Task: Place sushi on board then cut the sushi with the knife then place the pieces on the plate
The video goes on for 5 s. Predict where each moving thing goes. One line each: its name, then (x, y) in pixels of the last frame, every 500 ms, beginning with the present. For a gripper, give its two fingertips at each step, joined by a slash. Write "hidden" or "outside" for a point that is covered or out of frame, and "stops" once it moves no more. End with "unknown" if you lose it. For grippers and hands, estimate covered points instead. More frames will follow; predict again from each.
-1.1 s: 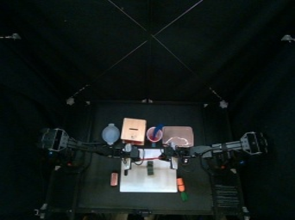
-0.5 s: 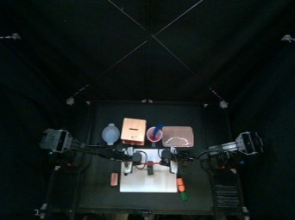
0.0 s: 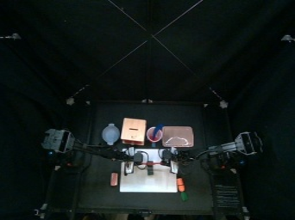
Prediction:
robot's left gripper: (142, 161)/(142, 166) (143, 161)/(143, 166) (144, 162)/(144, 166) (145, 158)/(144, 162) (144, 157)/(144, 161) (142, 163)/(141, 168) (142, 167)/(142, 171) (143, 167)/(142, 171) (143, 167)/(142, 172) (143, 166)/(142, 170) (144, 164)/(143, 169)

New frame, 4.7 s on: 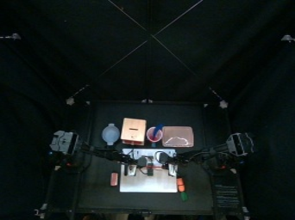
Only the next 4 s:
knife with red blade: (156, 168) (157, 167) (157, 168) (157, 169) (157, 171) (156, 172) (155, 174) (155, 176) (158, 173)
robot's left gripper: (144, 165)/(143, 169) (144, 164)/(143, 168) (143, 167)/(142, 172) (143, 170)/(142, 175) (143, 171)/(142, 175) (143, 171)/(142, 175) (142, 172)/(141, 177) (142, 175)/(141, 179) (144, 169)/(142, 176)
robot's right gripper: (163, 169)/(163, 166) (163, 168)/(163, 166) (164, 170)/(164, 168) (165, 172)/(164, 170) (165, 173)/(165, 170) (164, 174)/(164, 172) (163, 178)/(163, 175) (163, 180)/(163, 178) (165, 174)/(165, 172)

